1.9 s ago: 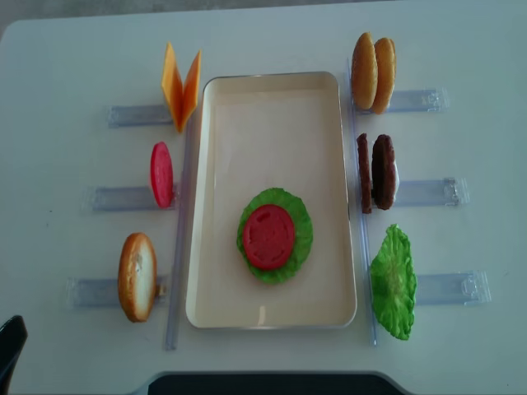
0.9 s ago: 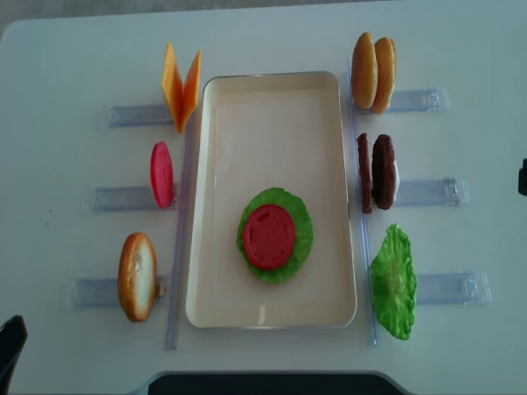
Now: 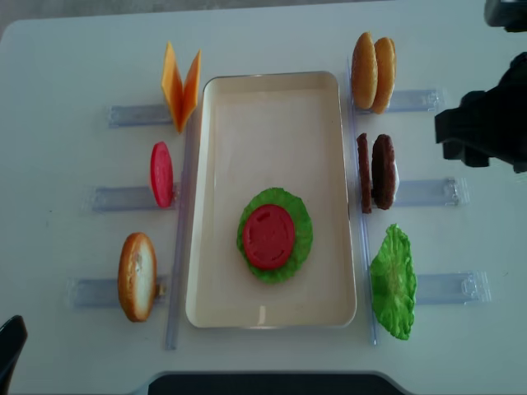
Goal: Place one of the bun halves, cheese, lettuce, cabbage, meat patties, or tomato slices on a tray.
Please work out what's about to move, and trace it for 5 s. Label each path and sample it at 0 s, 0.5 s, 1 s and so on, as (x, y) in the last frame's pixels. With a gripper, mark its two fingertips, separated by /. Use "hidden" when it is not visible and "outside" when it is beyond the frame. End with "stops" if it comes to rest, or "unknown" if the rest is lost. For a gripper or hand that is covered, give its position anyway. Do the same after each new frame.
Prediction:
brown meat patty: (364, 174) (364, 174) (364, 174) (364, 174) (365, 173) (366, 173) (367, 173) (368, 173) (355, 186) (330, 242) (284, 276)
right gripper: (453, 156)/(476, 163) (394, 131)/(429, 131) (363, 149)/(400, 147) (350, 161)/(386, 159) (351, 166)/(381, 164) (356, 170)/(377, 169) (361, 174)/(374, 174) (362, 174)/(375, 173) (352, 185)/(364, 186) (328, 243)/(339, 247) (282, 279)/(292, 282)

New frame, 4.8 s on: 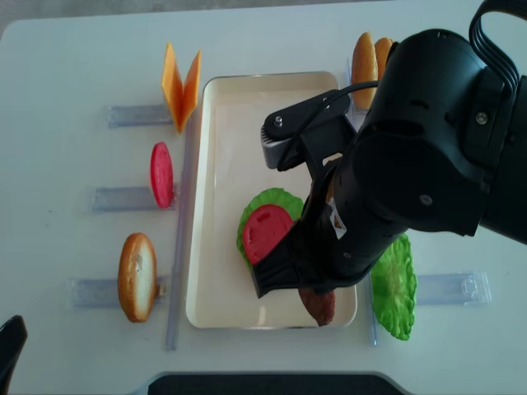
brown meat patty: (317, 272) (248, 281) (210, 273) (226, 255) (242, 236) (258, 217) (264, 224) (266, 222) (267, 221) (270, 222) (278, 230)
right gripper: (315, 276)/(325, 280) (246, 282)/(256, 284) (208, 263)/(217, 266) (228, 248)/(235, 250) (247, 232)/(253, 234) (267, 216)/(272, 219) (272, 222)/(277, 223) (274, 220)/(279, 222) (274, 218)/(280, 221) (274, 224)/(292, 220) (295, 228)/(313, 226)

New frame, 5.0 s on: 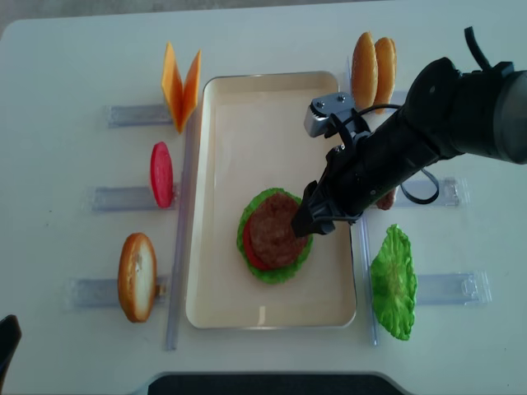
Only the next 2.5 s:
right gripper: (296, 229)/(315, 226) (351, 203)/(373, 206) (422, 195)/(442, 198) outside outside outside

